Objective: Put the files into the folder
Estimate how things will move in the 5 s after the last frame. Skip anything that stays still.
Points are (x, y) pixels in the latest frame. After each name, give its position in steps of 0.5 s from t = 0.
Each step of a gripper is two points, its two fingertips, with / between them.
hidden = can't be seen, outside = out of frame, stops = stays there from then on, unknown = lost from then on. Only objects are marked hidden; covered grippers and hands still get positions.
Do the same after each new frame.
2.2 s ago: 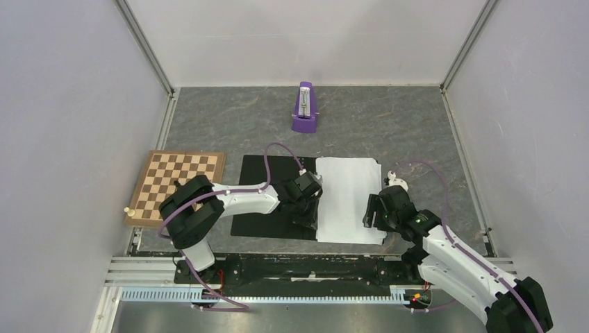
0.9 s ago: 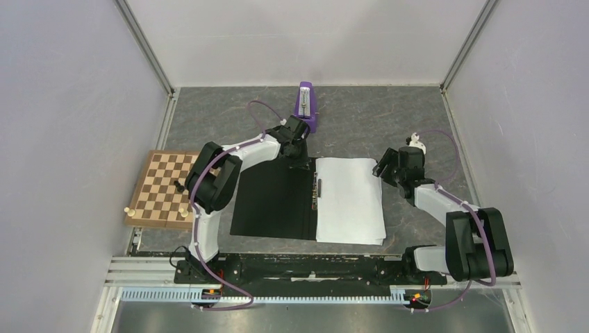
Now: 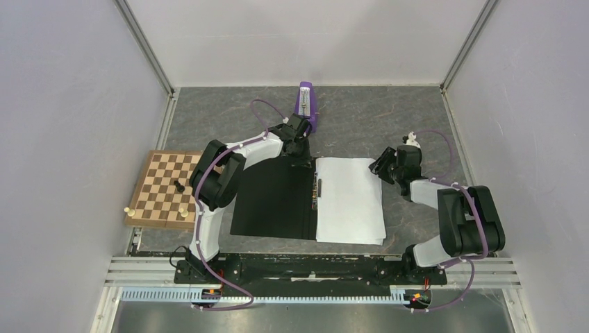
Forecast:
robot's right gripper: (370, 166)/(378, 170) (362, 165)/(371, 169) (365, 153)/(386, 162) (361, 157)/(382, 166) (359, 157)/(379, 166) (364, 173)/(385, 183) (361, 181)/(381, 192) (360, 180)/(379, 190) (361, 179)/(380, 190) (363, 198)/(386, 206) (367, 212)/(387, 218)

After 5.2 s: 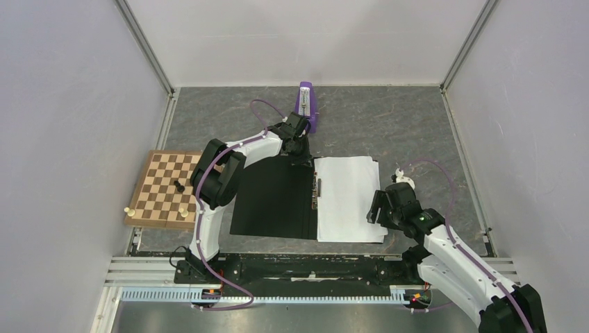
stack of white papers: (350, 199) (349, 199) (349, 200) (349, 200) (349, 200) (349, 200) (350, 198) (353, 195) (359, 188) stops
robot's left gripper: (311, 165)/(311, 165) (311, 165)/(311, 165) (311, 165)/(311, 165) (304, 171)/(304, 171) (279, 188)/(279, 188) (282, 185)/(282, 185) (283, 183)/(283, 183) (285, 180)/(285, 180) (283, 195)/(283, 195) (284, 194)/(284, 194) (282, 189)/(282, 189)
robot's right gripper: (367, 216)/(385, 220) (368, 220)/(383, 222) (367, 226)/(384, 227) (353, 203)/(371, 203) (316, 187)/(326, 185) (317, 188)/(322, 187) (318, 189)/(321, 188) (326, 185)/(328, 185) (330, 185)/(331, 185) (332, 192)/(333, 192) (332, 192)/(336, 192)

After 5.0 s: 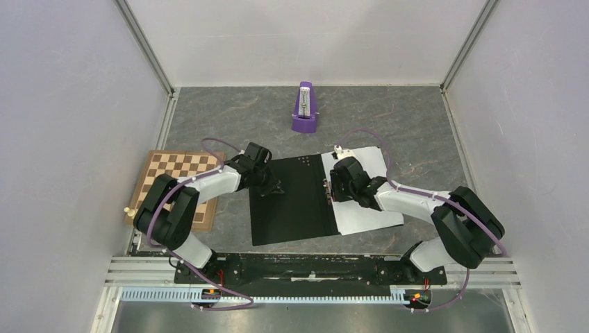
stack of white papers: (362, 190) (362, 190) (362, 190) (362, 190) (362, 190) (362, 190) (362, 190) (362, 190) (362, 190) (356, 184) (352, 180)
robot's left gripper: (282, 190)/(282, 190) (278, 189)/(278, 189) (257, 208)/(264, 205) (255, 209)/(262, 205) (255, 209)/(262, 206) (254, 209)/(262, 205) (253, 208)/(261, 204) (251, 210)/(259, 206) (252, 209)/(259, 205) (258, 206)/(265, 202) (259, 205)/(266, 201)
robot's right gripper: (332, 193)/(336, 192) (320, 172)/(324, 171) (324, 183)/(326, 182) (321, 183)/(323, 181) (322, 184)/(323, 183) (327, 190)/(328, 189) (329, 197)/(329, 196) (330, 200)/(330, 200) (329, 202)/(329, 202) (328, 202)/(328, 202) (320, 196)/(320, 196)

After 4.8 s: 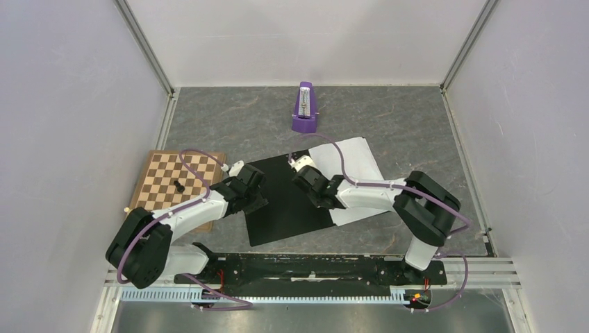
teal folder with black interior: (313, 190) (313, 190) (313, 190) (313, 190) (313, 190) (314, 186) (319, 182) (325, 177) (320, 158) (318, 168) (317, 177)
stack of white papers: (352, 180) (352, 180) (352, 180) (352, 180) (352, 180) (354, 174) (360, 169) (366, 164) (363, 146) (358, 166) (349, 180)
robot's left gripper: (259, 205)/(266, 202) (261, 205)/(267, 201) (261, 204)/(269, 201) (259, 197)/(270, 193) (247, 194)/(260, 187) (239, 190)/(255, 181) (227, 198)/(239, 188) (236, 207)/(243, 200) (249, 199)/(255, 192) (260, 180)/(265, 174) (271, 176)/(277, 171)
robot's right gripper: (320, 197)/(321, 197) (319, 195)/(319, 195) (312, 194)/(316, 190) (316, 188)/(320, 185) (318, 189)/(320, 188) (320, 187)/(320, 187) (328, 177)/(328, 177) (334, 170)/(334, 170) (332, 150)/(333, 150) (329, 164)/(330, 164) (305, 191)/(305, 191)

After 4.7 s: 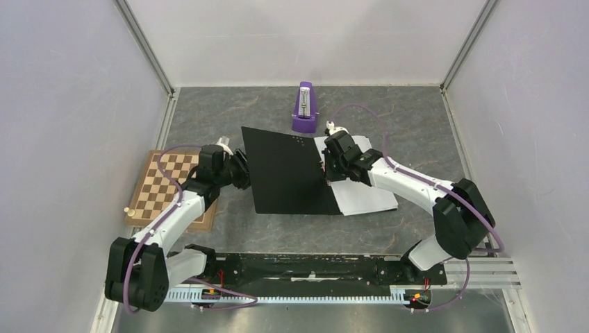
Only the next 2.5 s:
teal folder with black interior: (318, 173) (317, 180) (319, 186) (328, 188) stops
stack of white papers: (356, 175) (343, 183) (333, 190) stops
robot's left gripper: (263, 176)/(268, 169) (270, 176)/(276, 171) (282, 171)/(290, 167) (317, 189)/(326, 187) (317, 193)/(334, 191) (275, 155)/(295, 152)
robot's right gripper: (325, 176)/(325, 176) (297, 195)/(300, 195) (301, 170)/(317, 171) (340, 156)/(367, 157) (340, 161)/(368, 160) (337, 162)/(365, 160)

